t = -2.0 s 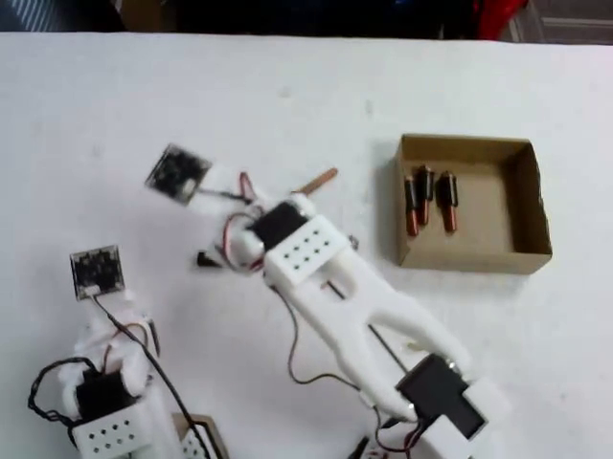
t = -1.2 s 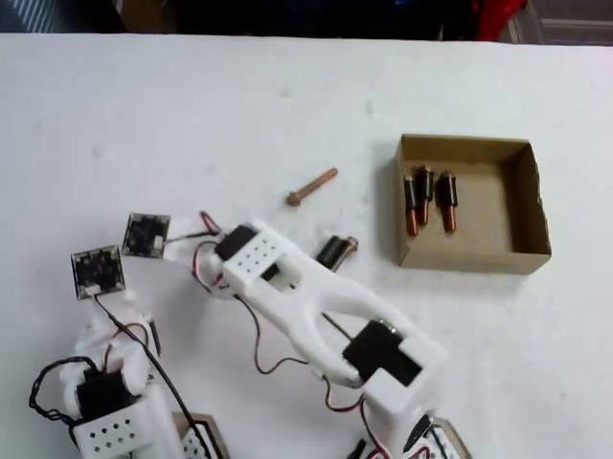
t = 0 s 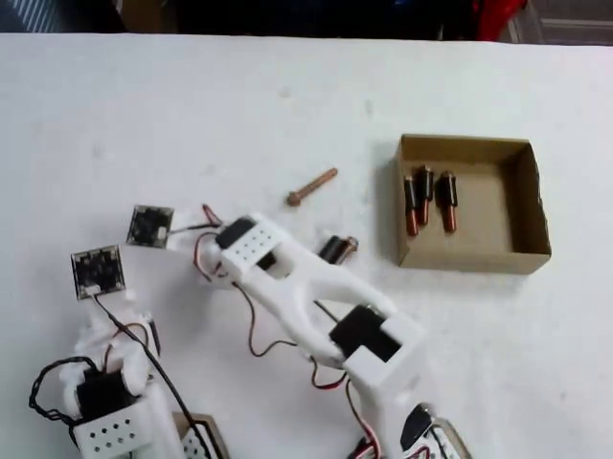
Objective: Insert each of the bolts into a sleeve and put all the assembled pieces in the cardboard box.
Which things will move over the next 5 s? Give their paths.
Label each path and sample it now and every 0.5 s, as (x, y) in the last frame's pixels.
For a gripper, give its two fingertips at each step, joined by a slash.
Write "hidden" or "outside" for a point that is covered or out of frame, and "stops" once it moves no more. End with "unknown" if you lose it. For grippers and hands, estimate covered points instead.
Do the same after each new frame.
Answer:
left gripper: (120, 322)/(127, 321) (120, 322)/(127, 321) (120, 322)/(127, 321) (120, 322)/(127, 321) (120, 322)/(127, 321) (120, 322)/(127, 321) (120, 322)/(127, 321) (120, 322)/(127, 321) (127, 308)/(135, 308) (136, 292)/(144, 294) (144, 282)/(151, 285)
right gripper: (216, 264)/(218, 249) (236, 251)/(243, 237) (263, 256)/(274, 244) (285, 277)/(296, 265) (282, 278)/(292, 266) (275, 274)/(285, 262) (285, 266)/(296, 254) (315, 251)/(327, 239) (348, 247)/(363, 237) (366, 250)/(382, 242) (370, 254)/(387, 246)

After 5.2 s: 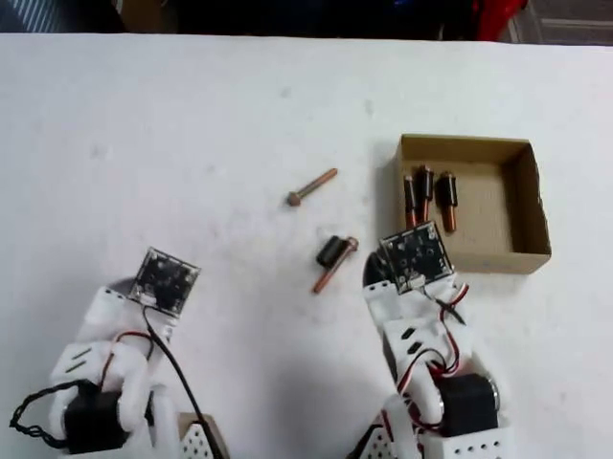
black sleeve: (382, 265) (391, 261) (399, 264) (401, 268) (409, 269) (420, 269) (420, 269) (420, 269) (420, 269) (420, 270) (415, 269)
copper bolt: (336, 264) (336, 264) (336, 264) (336, 264) (336, 264) (336, 264) (336, 264) (336, 263) (343, 253) hidden hidden
left gripper: (147, 278)/(154, 281) (146, 273)/(153, 276) (193, 261)/(201, 265) (252, 251)/(261, 259) (298, 245)/(310, 258) (326, 241)/(341, 259) (329, 244)/(347, 261) (331, 248)/(347, 261) (339, 244)/(351, 253) (340, 234)/(350, 242) (338, 217)/(347, 224)
right gripper: (372, 255)/(389, 248) (380, 251)/(398, 246) (390, 254)/(408, 250) (393, 258)/(411, 254) (401, 259)/(419, 256) (413, 258)/(431, 256) (413, 258)/(431, 256) (413, 258)/(431, 256) (413, 258)/(431, 256) (412, 259)/(431, 257) (407, 259)/(426, 256)

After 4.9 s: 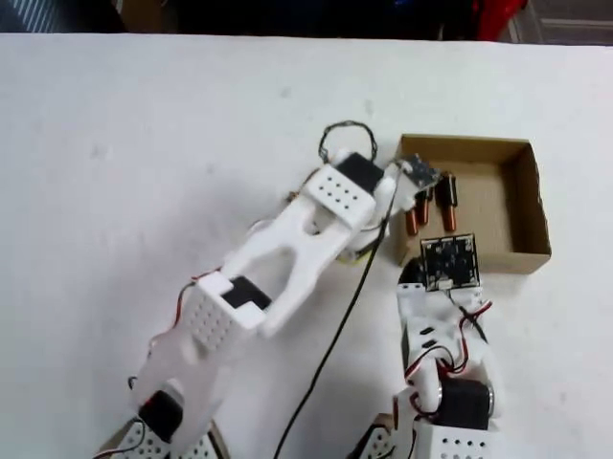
black sleeve: (420, 271) (399, 263) (363, 263) (324, 264) (316, 249) (308, 240) (308, 239) stops
copper bolt: hidden hidden hidden hidden (274, 143) (286, 147) (275, 179) (292, 194) (295, 196) (282, 186) (284, 189)
left gripper: (339, 226)/(349, 233) (332, 181)/(341, 189) (297, 163)/(309, 171) (256, 152)/(269, 160) (270, 133)/(288, 142) (279, 139)/(301, 145) (265, 169)/(287, 176) (284, 186)/(306, 193) (286, 187)/(309, 195) (272, 174)/(295, 180) (274, 178)/(296, 184)
right gripper: (412, 260)/(430, 258) (390, 253)/(408, 249) (351, 254)/(370, 247) (309, 257)/(329, 247) (302, 242)/(322, 230) (292, 237)/(312, 221) (292, 236)/(312, 220) (296, 232)/(316, 217) stops

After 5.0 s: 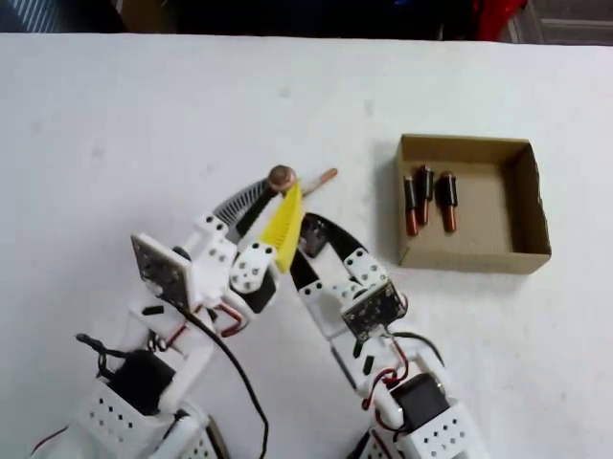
black sleeve: (312, 236) (312, 236) (312, 236) (311, 239) (310, 238) (309, 236) (310, 238) (328, 241) (370, 236) (396, 226) hidden
copper bolt: (284, 189) (285, 191) (285, 193) (294, 210) (301, 227) (306, 238) (308, 239) (327, 241) (370, 236) (396, 225) hidden
left gripper: (274, 178)/(296, 184) (275, 181)/(297, 186) (275, 183)/(297, 188) (282, 200)/(304, 206) (288, 209)/(318, 220) (289, 202)/(335, 223) (263, 181)/(296, 197) (212, 172)/(218, 175) (173, 195)/(179, 197) (164, 226)/(172, 227) (174, 259)/(183, 260)
right gripper: (294, 230)/(314, 215) (294, 230)/(314, 215) (294, 230)/(314, 215) (293, 233)/(315, 219) (291, 234)/(315, 219) (289, 231)/(314, 216) (290, 231)/(315, 216) (310, 232)/(333, 218) (353, 224)/(376, 214) (407, 207)/(429, 202) (460, 195)/(477, 195)

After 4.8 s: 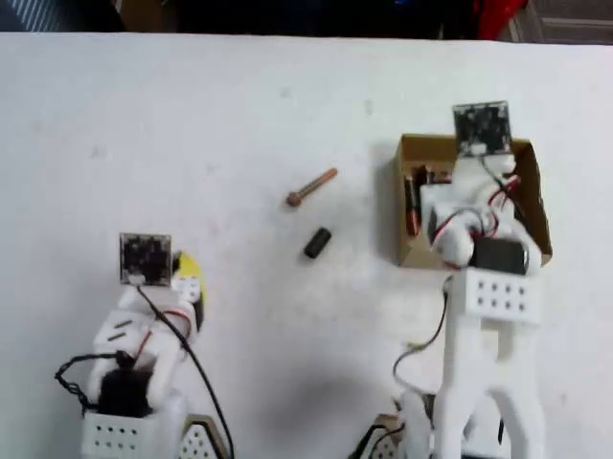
copper bolt: hidden (473, 208) (467, 207) hidden (455, 207) stops
left gripper: (172, 251)/(181, 251) (176, 268)/(185, 269) (177, 275)/(186, 276) (177, 275)/(186, 276) stops
right gripper: (451, 198)/(468, 197) (467, 193)/(484, 193) (459, 194)/(477, 195) (441, 192)/(462, 190) (412, 175)/(433, 170) (364, 192)/(384, 183) (342, 234)/(362, 221) (333, 251)/(358, 241) (313, 245)/(343, 245) (299, 239)/(330, 251) (301, 241)/(329, 259)

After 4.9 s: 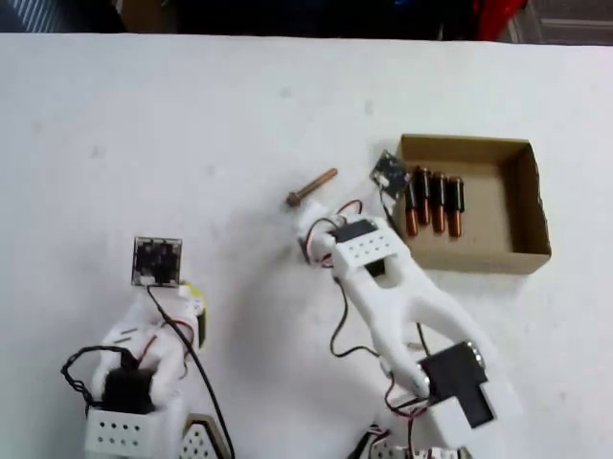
right gripper: (303, 240)/(329, 259) (296, 244)/(328, 259) (297, 245)/(329, 254) (297, 246)/(328, 254) (302, 244)/(329, 251) (310, 250)/(331, 245) (314, 256)/(331, 242) (312, 254)/(328, 238) stops

